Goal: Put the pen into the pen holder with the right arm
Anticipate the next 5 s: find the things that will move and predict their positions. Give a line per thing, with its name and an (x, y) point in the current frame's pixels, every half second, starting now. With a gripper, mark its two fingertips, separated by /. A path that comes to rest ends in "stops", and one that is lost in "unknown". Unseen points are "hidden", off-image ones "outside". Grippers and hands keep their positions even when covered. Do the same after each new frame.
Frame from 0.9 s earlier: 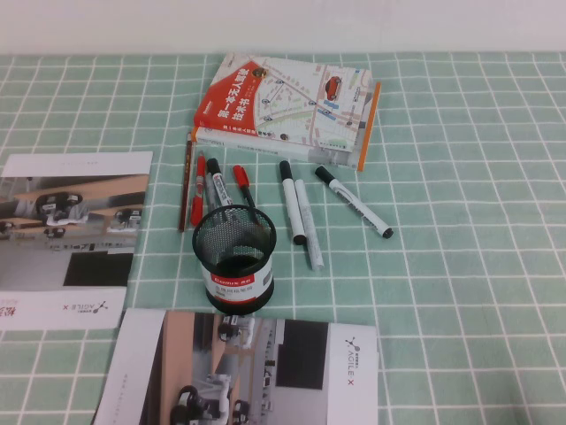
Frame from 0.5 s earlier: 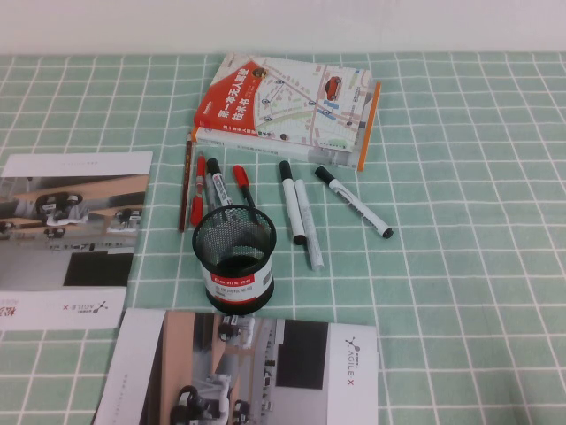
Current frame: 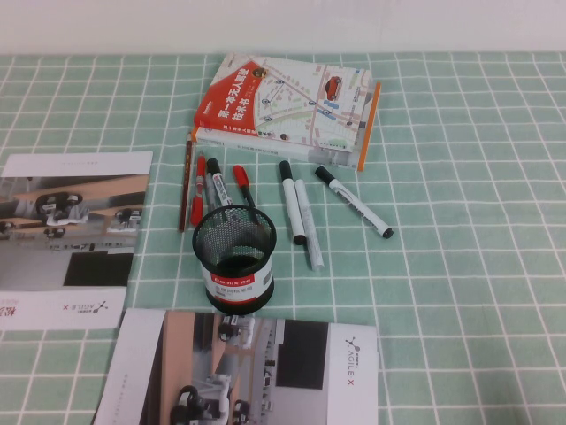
white marker with black cap: (354, 202) (354, 202) (354, 202) (354, 202) (354, 202) (354, 202) (354, 202) (355, 201) (355, 200) (350, 124) (301, 107)
black robot gripper: outside outside outside (537, 243)/(550, 218) (465, 220)/(483, 211) (374, 191)/(398, 202) (323, 179)/(349, 197) (331, 190)/(353, 197) (339, 201)/(357, 197) (337, 131)/(353, 117) (289, 120)/(309, 107)

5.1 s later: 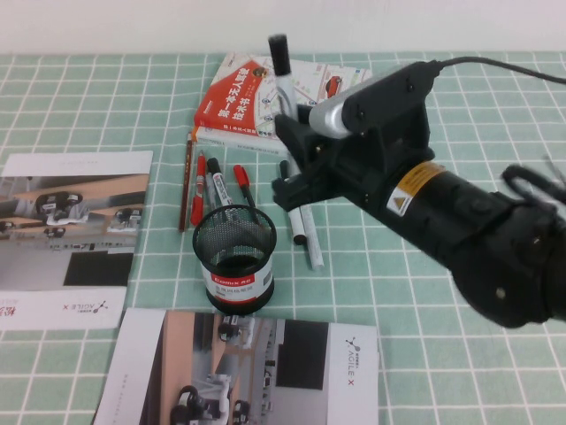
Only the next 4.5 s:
white marker with black cap: (289, 108) (233, 166) (234, 200) (234, 228) stops
black robot gripper: (277, 121)/(298, 110) (222, 175)/(242, 162) (218, 204)/(243, 185) (233, 228)/(258, 206) (328, 250)/(336, 237) (415, 327)/(423, 313) outside outside outside outside

